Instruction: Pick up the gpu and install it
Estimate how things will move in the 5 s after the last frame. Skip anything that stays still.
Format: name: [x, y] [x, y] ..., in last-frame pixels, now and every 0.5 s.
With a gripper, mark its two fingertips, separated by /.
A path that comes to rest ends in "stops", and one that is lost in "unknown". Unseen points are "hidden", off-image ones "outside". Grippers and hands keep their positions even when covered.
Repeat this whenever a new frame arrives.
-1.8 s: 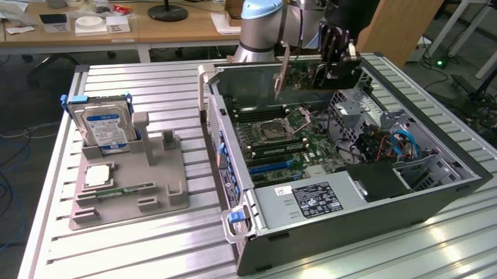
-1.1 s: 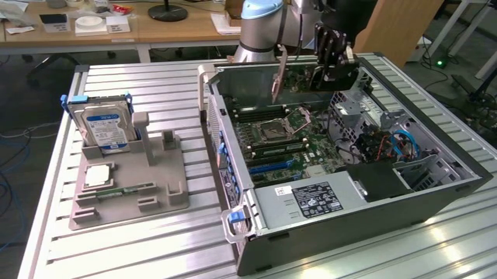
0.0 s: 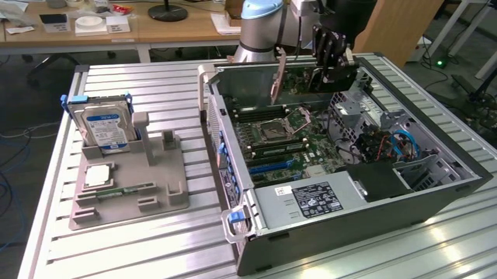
graphics card: [314, 78] [313, 79] [312, 80] [313, 82] [313, 83] [312, 84] [310, 84] [309, 85] [308, 86] stops
gripper: [317, 84]/[321, 90] [316, 85]/[319, 91] [315, 85]/[319, 91] [317, 88]/[321, 94] [317, 89]/[320, 95] [314, 89]/[318, 96] [313, 90]/[317, 96] [313, 90]/[316, 96] [312, 91]/[315, 97] [309, 91]/[313, 98] [308, 93]/[311, 99]

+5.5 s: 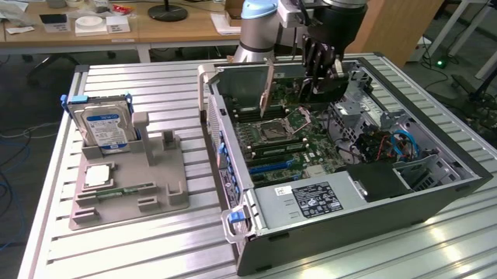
graphics card: [303, 89] [304, 93] [304, 96] [303, 99] [303, 102] [301, 104] [300, 106] [298, 108] [297, 110] stops
gripper: [308, 95]/[311, 101] [308, 97]/[311, 104] [308, 101]/[311, 107] [308, 103]/[311, 110] [307, 106]/[311, 113] [303, 108]/[307, 115] [302, 111]/[306, 117] [301, 111]/[305, 118] [302, 114]/[305, 121] [301, 116]/[305, 123] [301, 118]/[305, 125]

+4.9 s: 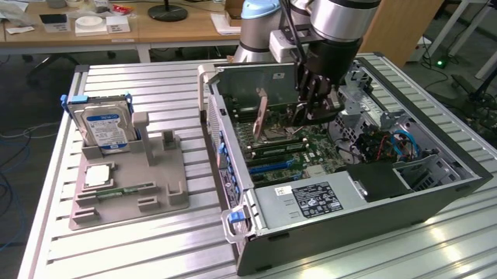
graphics card: [297, 114] [296, 116] [295, 117] [294, 119] [293, 120] [292, 121] stops

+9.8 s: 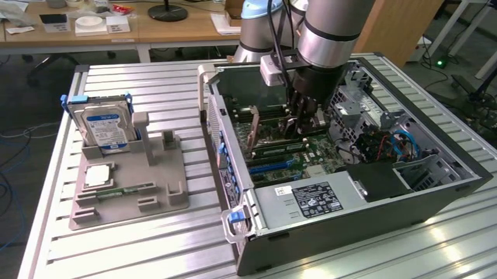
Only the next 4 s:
graphics card: [287, 128] [285, 129] [283, 130] [282, 130] [282, 131] [281, 133] stops

